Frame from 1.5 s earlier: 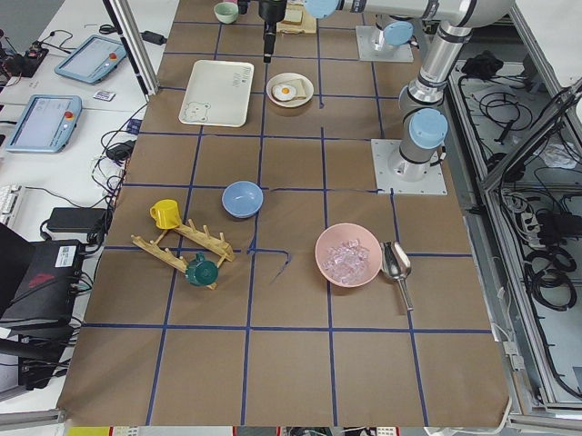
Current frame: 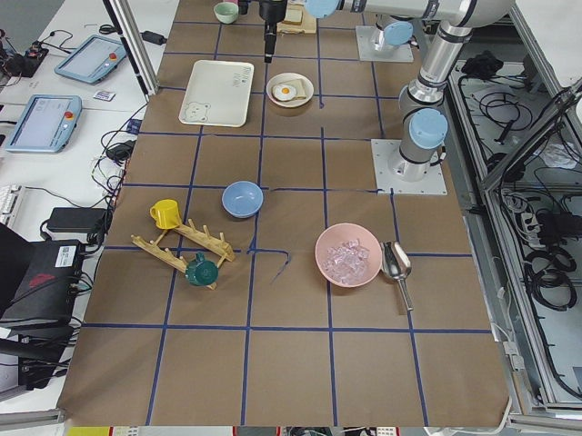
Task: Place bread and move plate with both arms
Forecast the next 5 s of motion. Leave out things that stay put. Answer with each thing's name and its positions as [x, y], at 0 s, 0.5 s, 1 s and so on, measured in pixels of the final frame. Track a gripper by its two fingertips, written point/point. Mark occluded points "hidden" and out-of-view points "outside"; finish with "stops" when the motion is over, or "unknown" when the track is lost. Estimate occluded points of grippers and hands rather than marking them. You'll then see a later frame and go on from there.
robot's right gripper: outside outside outside outside outside outside outside [283, 2]/outside [282, 5]/outside [279, 12]/[282, 4] [278, 18]/[280, 10]

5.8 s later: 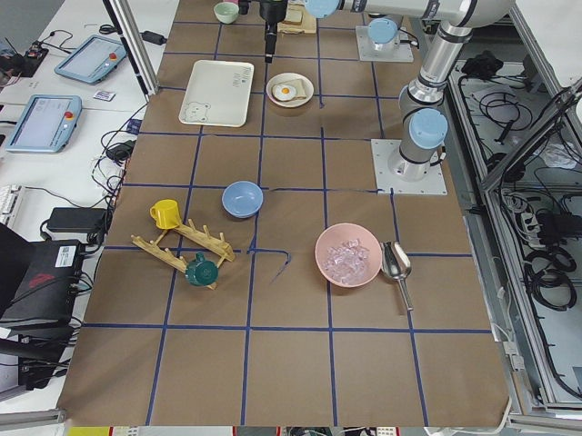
top bread slice: [291, 15] [291, 15] [291, 15] [291, 14] [290, 13] [290, 13] [292, 14] [293, 15] [294, 20] [294, 38] [296, 53]
robot's right gripper: [280, 21]/[282, 13] [280, 23]/[282, 15] [282, 20]/[282, 18] [283, 17]/[283, 17] [285, 10]/[285, 10] [283, 3]/[283, 3] [284, 0]/[284, 0] outside [289, 9]/[289, 9] [293, 26]/[293, 26] [300, 40]/[300, 40]

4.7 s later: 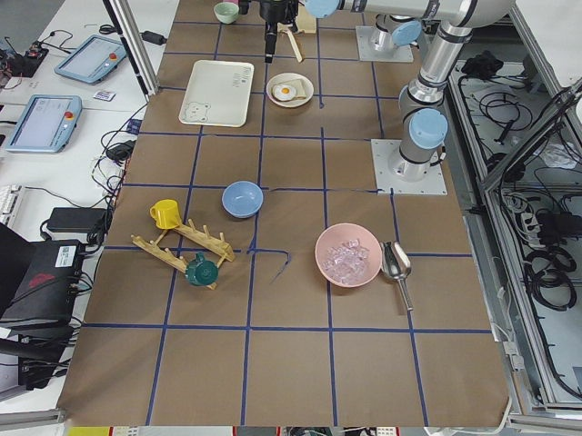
top bread slice: [295, 46] [296, 58] [296, 67] [293, 74] [290, 80] [287, 85] stops
robot's right gripper: [296, 32]/[296, 32] [301, 45]/[301, 45] [297, 55]/[298, 55] [293, 63]/[293, 63] [284, 71]/[284, 71] [276, 80]/[276, 80] [274, 85]/[274, 85] [270, 86]/[275, 83] [261, 65]/[272, 58] [262, 33]/[273, 24] [276, 11]/outside

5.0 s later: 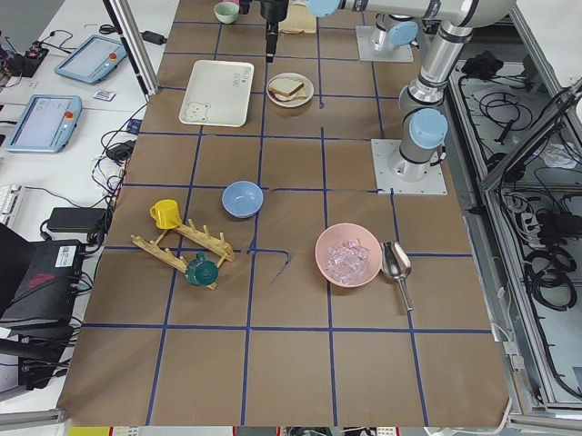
top bread slice: [286, 87] [286, 87] [286, 87] hidden hidden hidden hidden [282, 85] [278, 82] [276, 80] hidden
round cream plate: [290, 90] [290, 90] [290, 90] [290, 90] [290, 90] [289, 90] [287, 90] [285, 90] [282, 87] [269, 86] [244, 89]
robot's left gripper: [270, 63]/[270, 45] [273, 74]/[273, 55] [273, 98]/[273, 80] [286, 116]/[285, 97] [294, 117]/[292, 99] [294, 119]/[292, 103] [292, 113]/[291, 110] [287, 108]/[287, 107] [282, 105]/[282, 104] [271, 102]/[271, 101] [238, 100]/[238, 99]
robot's right gripper: [276, 11]/outside outside outside outside outside outside outside stops

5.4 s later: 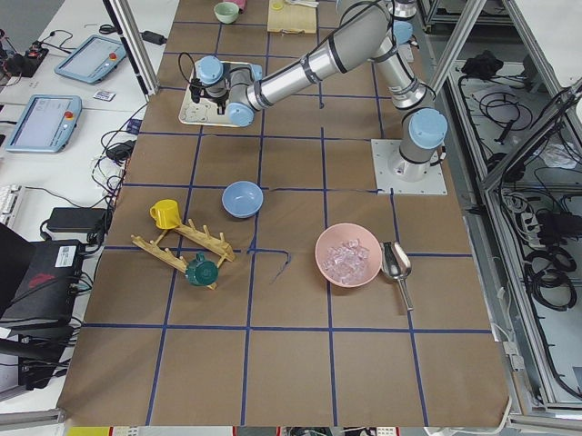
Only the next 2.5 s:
robot's left gripper: [224, 107]/[224, 106] [224, 110]/[224, 109] [227, 106]/[226, 92] [247, 84]/[244, 62] [274, 63]/[271, 41] [285, 66]/[283, 46]

